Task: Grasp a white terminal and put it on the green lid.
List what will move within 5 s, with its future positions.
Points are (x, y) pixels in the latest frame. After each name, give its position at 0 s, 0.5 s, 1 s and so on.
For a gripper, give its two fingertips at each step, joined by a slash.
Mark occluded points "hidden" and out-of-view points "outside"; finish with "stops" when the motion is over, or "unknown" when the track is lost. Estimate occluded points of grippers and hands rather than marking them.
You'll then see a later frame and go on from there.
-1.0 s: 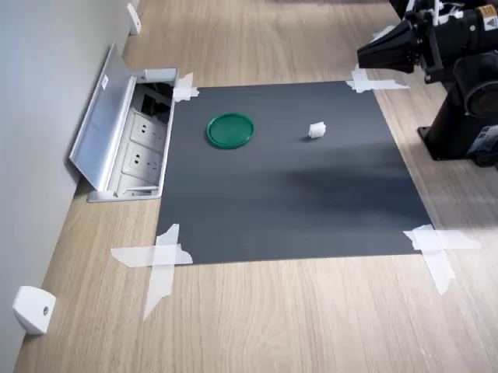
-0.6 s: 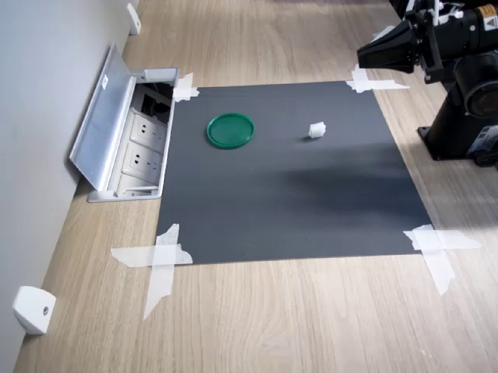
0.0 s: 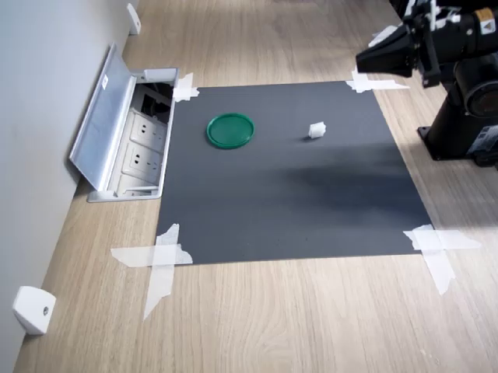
white terminal block: (317, 130) (317, 130) (317, 130) (317, 130) (317, 130) (317, 130) (317, 130) (317, 130) (311, 126) (279, 110) (233, 110)
black robot gripper: (357, 61)/(358, 66) (356, 67)/(357, 72) (351, 41)/(353, 46) (350, 62)/(354, 68) (343, 87)/(352, 98) (326, 100)/(339, 116) (310, 113)/(327, 134) (309, 122)/(324, 139) (308, 126)/(314, 132) (277, 110)/(282, 115) (230, 109)/(235, 116)

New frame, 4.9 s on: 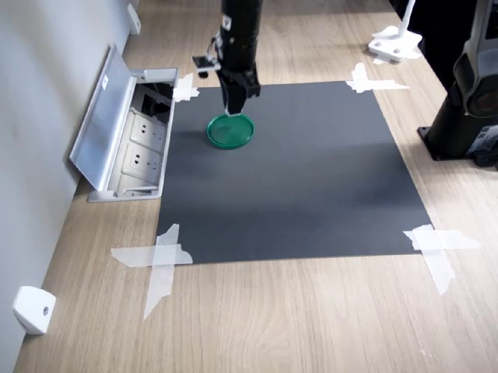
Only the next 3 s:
white terminal block: (233, 108) (231, 119) (230, 123) stops
black robot gripper: (231, 108)/(235, 114) (227, 114)/(235, 123) (223, 102)/(235, 118) (229, 51)/(234, 58) (291, 34)/(293, 38) (336, 52)/(337, 57) (345, 64)/(347, 70)

